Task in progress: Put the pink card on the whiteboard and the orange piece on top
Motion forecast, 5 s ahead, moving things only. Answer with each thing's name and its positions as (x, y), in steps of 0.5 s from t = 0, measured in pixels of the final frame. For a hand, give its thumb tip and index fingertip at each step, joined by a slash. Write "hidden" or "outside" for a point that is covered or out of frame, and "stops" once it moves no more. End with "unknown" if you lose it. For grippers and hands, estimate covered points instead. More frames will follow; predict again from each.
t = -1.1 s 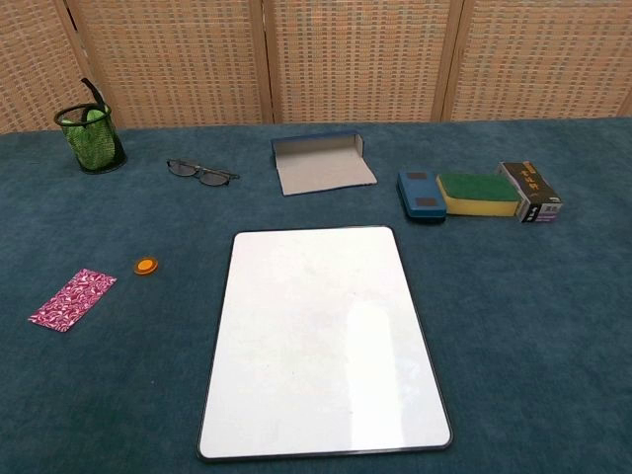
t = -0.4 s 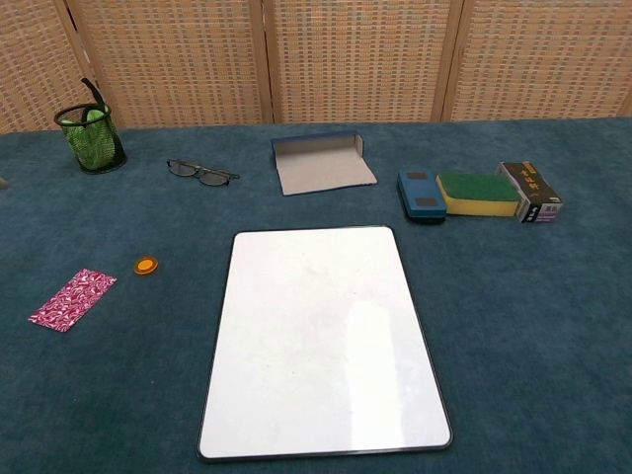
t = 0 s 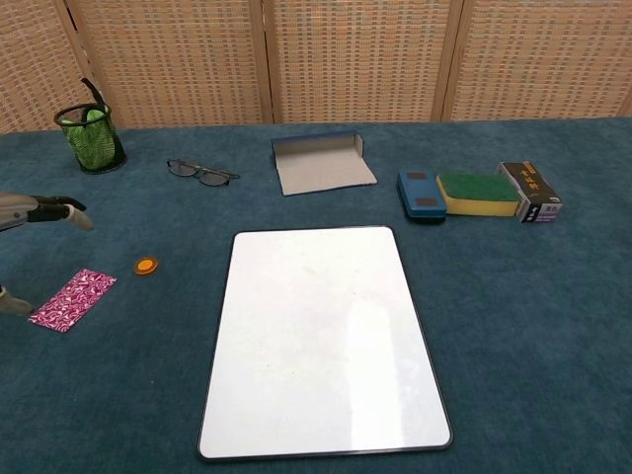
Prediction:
pink patterned card: (73, 299) (73, 299) (73, 299) (74, 302) (78, 297) (102, 281) (183, 258) (275, 270) (280, 280) stops
left robot hand: (32, 311)/(93, 228) (42, 328)/(100, 258) (45, 337)/(98, 267) (46, 335)/(93, 270) (45, 324)/(86, 267) (70, 306)/(108, 252) (152, 281)/(189, 229) (252, 294)/(279, 244) (249, 284)/(292, 198) (162, 264)/(197, 209) (132, 276)/(158, 243)

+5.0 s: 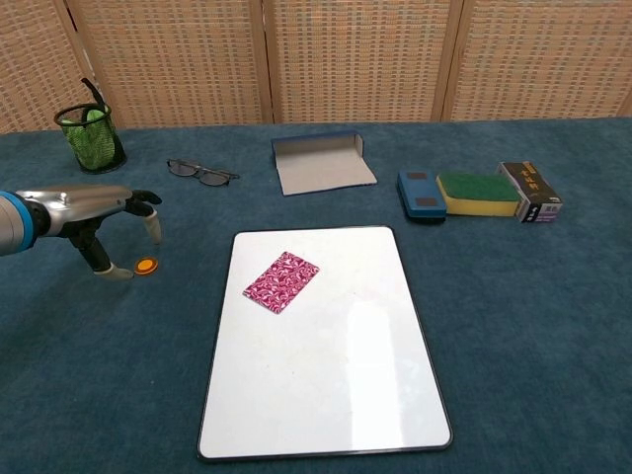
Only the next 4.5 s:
round orange magnet: (146, 266) (146, 266) (146, 266) (146, 266) (147, 264) (155, 256) (222, 238) (275, 270) (283, 276) (283, 276)
left robot hand: (132, 276)/(158, 243) (132, 279)/(155, 248) (136, 279)/(154, 253) (138, 279)/(153, 256) (141, 276)/(153, 255) (149, 267)/(161, 247) (217, 252)/(228, 231) (272, 283)/(280, 261) (279, 290)/(290, 257) (275, 293)/(316, 209)

